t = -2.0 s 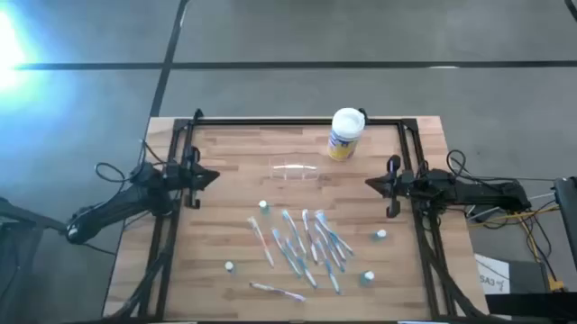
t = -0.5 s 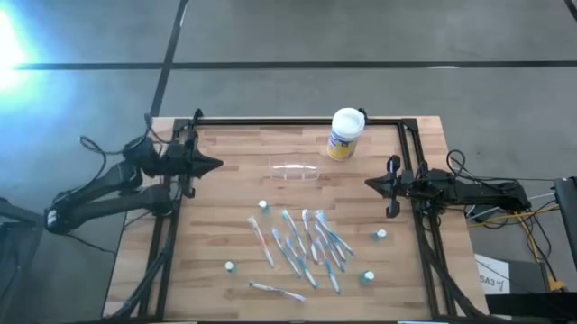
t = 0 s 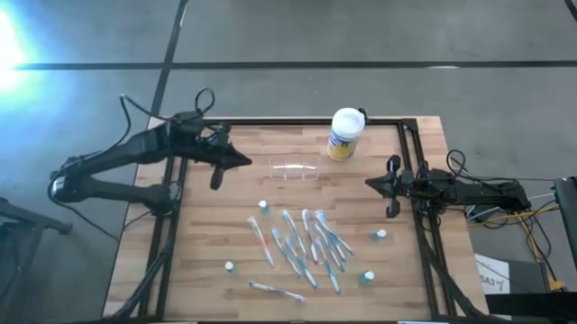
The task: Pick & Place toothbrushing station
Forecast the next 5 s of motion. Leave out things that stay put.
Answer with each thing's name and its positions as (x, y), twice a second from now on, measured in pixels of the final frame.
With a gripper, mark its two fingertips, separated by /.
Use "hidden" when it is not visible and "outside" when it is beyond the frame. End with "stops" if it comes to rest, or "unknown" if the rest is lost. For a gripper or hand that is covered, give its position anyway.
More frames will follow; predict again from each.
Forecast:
small teal bottle with white cap: (264, 208) (264, 208) (264, 208) (264, 208) (264, 208) (264, 208) (264, 208) (264, 205) (257, 200) (245, 199) (244, 196)
robot's left gripper: (251, 162)/(251, 162) (264, 178)/(263, 180) (272, 188)/(269, 199) (271, 199)/(265, 210) (268, 200)/(262, 211) (269, 200)/(263, 211) (268, 202)/(265, 207) (267, 198)/(264, 203) (252, 193)/(250, 199) (235, 192)/(234, 199) (234, 189)/(234, 195)

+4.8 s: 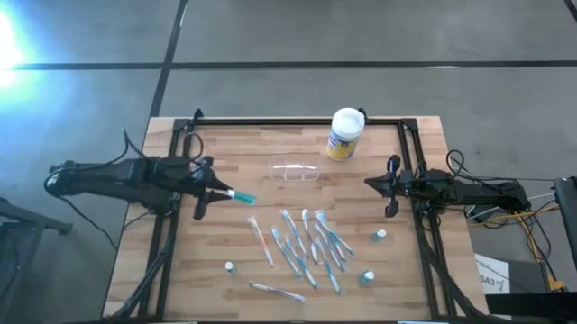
small teal bottle with white cap: (242, 197) (247, 194) (245, 193) (263, 179) (280, 164) hidden hidden hidden hidden hidden hidden
robot's left gripper: (231, 190)/(231, 195) (235, 189)/(234, 194) (234, 189)/(233, 195) (234, 152)/(235, 158) (271, 144)/(271, 151) (291, 156)/(289, 162) (293, 160)/(291, 165) (295, 163)/(293, 169) (293, 167)/(291, 172) (294, 163)/(291, 172) (294, 159)/(291, 173)

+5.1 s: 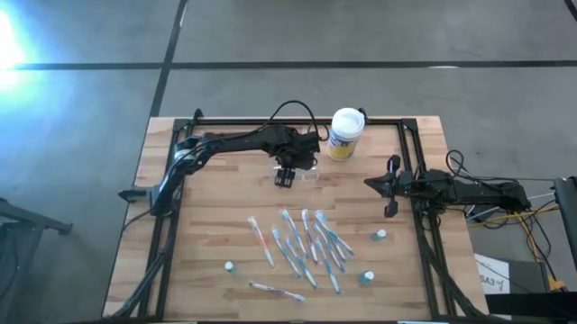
robot's left gripper: (294, 159)/(291, 173) (294, 159)/(291, 172) (295, 157)/(292, 171) (272, 153)/(270, 168) (224, 180)/(222, 188) (215, 186)/(214, 187) (227, 217)/(226, 218) (243, 229)/(237, 236) (250, 246)/(244, 250) (253, 253)/(245, 257) (249, 264)/(234, 272)

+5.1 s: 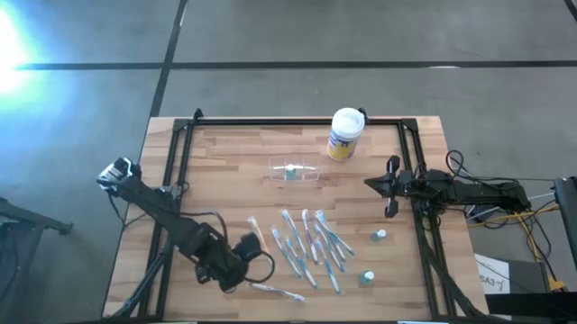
small teal bottle with white cap: hidden hidden hidden hidden hidden hidden hidden hidden hidden (236, 243) (230, 215)
robot's left gripper: (249, 265)/(234, 273) (239, 266)/(224, 272) (239, 269)/(224, 274) (239, 269)/(224, 273) (239, 269)/(227, 272) (237, 271)/(230, 273) (237, 272)/(231, 273) (237, 271)/(231, 273) (235, 262)/(229, 265) (234, 238)/(230, 243) (224, 206)/(221, 213)

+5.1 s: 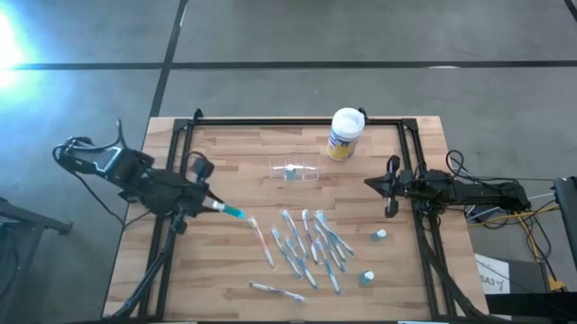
small teal bottle with white cap: (229, 210) (231, 196) (239, 183) (273, 167) (304, 151) (299, 148) (291, 151) (290, 155) hidden hidden hidden
robot's left gripper: (222, 202)/(219, 209) (223, 189)/(222, 196) (227, 178)/(227, 185) (264, 159)/(266, 165) (300, 140)/(301, 146) (290, 135)/(291, 140) (287, 140)/(288, 145) (287, 146)/(289, 151) (287, 150)/(289, 155) stops

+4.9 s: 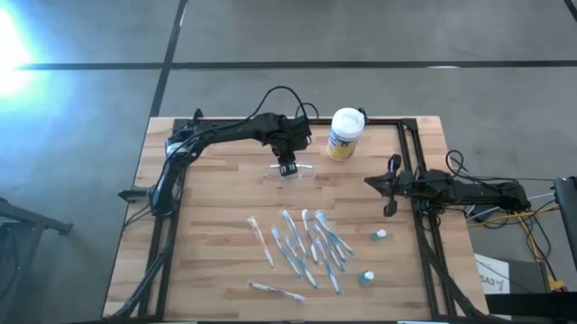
robot's left gripper: (289, 153)/(290, 158) (288, 150)/(289, 156) (288, 149)/(289, 157) (283, 140)/(285, 153) (236, 134)/(237, 143) (252, 171)/(252, 171) (271, 165)/(271, 171) (279, 161)/(279, 171) (276, 165)/(277, 174) (274, 165)/(274, 167) (274, 163)/(273, 168)

